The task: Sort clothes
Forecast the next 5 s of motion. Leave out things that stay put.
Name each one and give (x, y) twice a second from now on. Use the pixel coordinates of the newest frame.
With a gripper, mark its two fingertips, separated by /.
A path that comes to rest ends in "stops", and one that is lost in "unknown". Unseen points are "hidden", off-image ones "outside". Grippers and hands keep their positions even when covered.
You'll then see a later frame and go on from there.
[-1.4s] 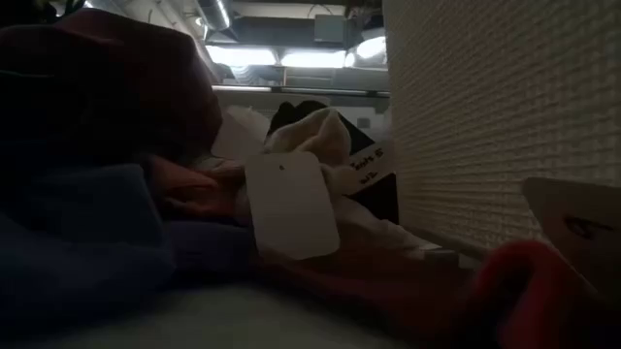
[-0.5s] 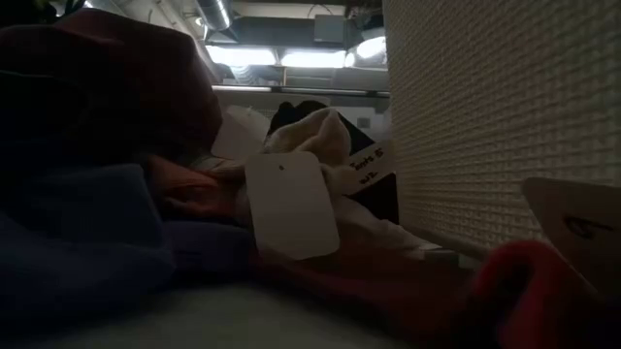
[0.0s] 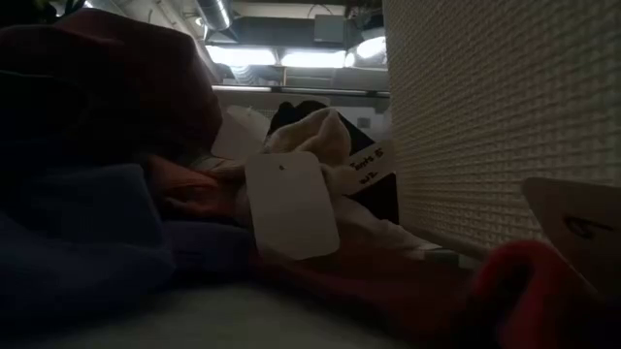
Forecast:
robot's left gripper: (168, 90)/(168, 90) (168, 90)/(168, 90) (168, 90)/(168, 90) (168, 90)/(168, 90) (168, 90)/(168, 90) (168, 90)/(168, 90) (168, 86)/(168, 86) (168, 71)/(168, 70) (166, 50)/(166, 50) (167, 64)/(167, 63) (167, 61)/(167, 60)
robot's right gripper: (493, 68)/(493, 68) (493, 67)/(493, 68) (493, 68)/(493, 68) (493, 67)/(493, 68) (493, 68)/(493, 68) (488, 70)/(488, 70) (485, 44)/(485, 44) (473, 16)/(473, 16) outside outside (293, 32)/(298, 47)

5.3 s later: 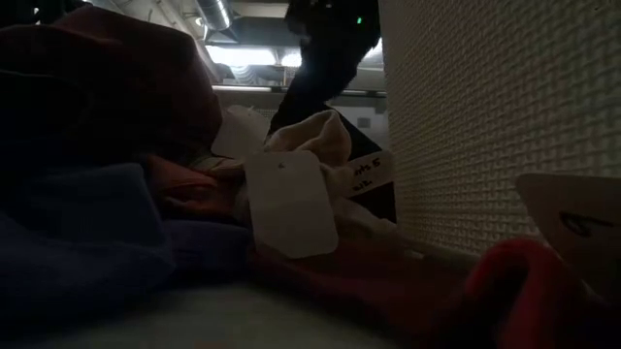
black pants: (325, 160) (325, 160) (325, 160) (317, 148) (300, 103) (290, 52) (301, 29) (287, 39) (259, 73) hidden hidden
robot's left gripper: (167, 60)/(167, 60) (167, 57)/(167, 57) (166, 51)/(165, 50) (167, 62)/(167, 62) (167, 76)/(167, 76) stops
robot's right gripper: (284, 96)/(290, 104) (274, 124)/(279, 127) (278, 153)/(279, 153) (279, 119)/(279, 119) (284, 17)/(284, 17) outside outside outside (264, 35)/(265, 35) (261, 67)/(264, 68) (254, 50)/(265, 61)

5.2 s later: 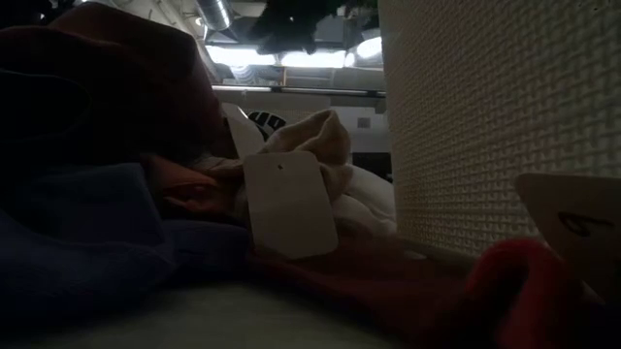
black garment with white lettering: (262, 136) (262, 136) (262, 136) (262, 136) (262, 136) (262, 136) (264, 133) (258, 118) (244, 94) (231, 70) (262, 66)
salmon pink garment: (189, 186) (189, 186) (189, 186) (189, 186) (189, 186) (189, 186) (189, 186) (215, 160) (257, 117) (299, 74) (303, 132)
robot's right gripper: (245, 25)/(255, 39) (258, 37)/(254, 52) (283, 120)/(283, 119) (288, 147)/(289, 143) (289, 143)/(289, 143) (302, 98)/(296, 108) (288, 121)/(280, 126) (268, 109)/(267, 109) (255, 37)/(255, 37) outside outside

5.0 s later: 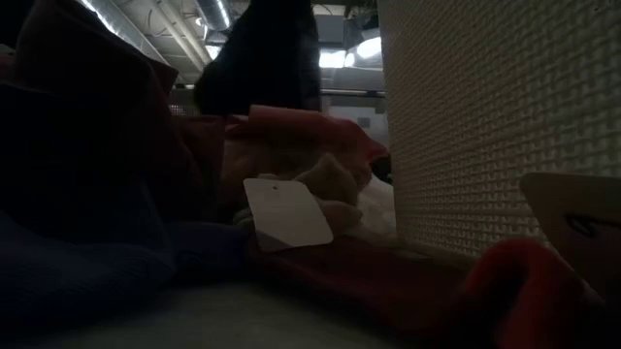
robot's left gripper: (168, 75)/(168, 75) (168, 75)/(168, 75) (168, 75)/(168, 75) (168, 75)/(168, 75) (168, 75)/(168, 75) (168, 69)/(168, 69) (164, 55)/(164, 55) (174, 36)/(174, 36) (208, 14)/(208, 14) (244, 22)/(243, 20) (145, 19)/outside
robot's right gripper: outside outside outside outside outside outside (605, 19)/(603, 20) outside/(615, 38) outside outside/(364, 8) outside

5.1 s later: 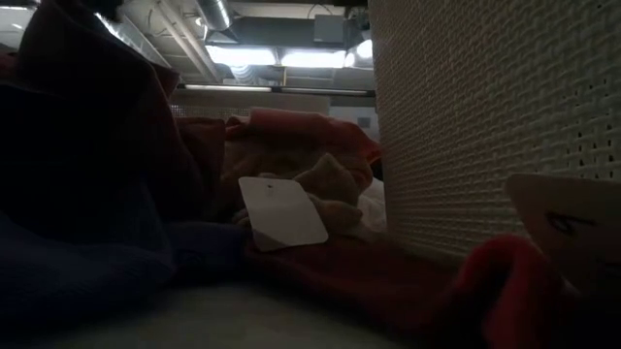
dark garment: hidden hidden hidden hidden hidden (121, 44) (167, 53) (195, 45) (196, 31) (234, 70) hidden
robot's left gripper: (115, 27)/outside (1, 78)/outside outside outside outside outside outside outside outside outside (231, 82)/(231, 82)
robot's right gripper: outside outside/(317, 3) outside outside (288, 2)/(289, 15) (287, 7)/(288, 20) (287, 7)/(288, 20) (287, 8)/(288, 20) (288, 8)/(288, 20) (285, 18)/(286, 28) (285, 19)/(286, 29)

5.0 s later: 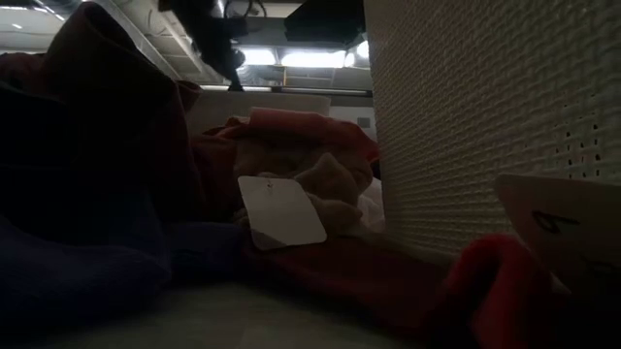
white garment: (349, 192) (349, 192) (349, 192) (349, 192) (349, 192) (349, 192) (349, 192) (349, 192) (340, 184) (295, 142) (270, 109)
robot's left gripper: (231, 82)/(231, 82) (218, 84)/(222, 87) (206, 33)/(207, 28) (134, 29)/(128, 15) (95, 51)/(81, 33) (210, 44)/(209, 38) (258, 119)/(258, 125) (269, 153)/(267, 159) (267, 149)/(267, 149) (257, 53)/(257, 53) outside

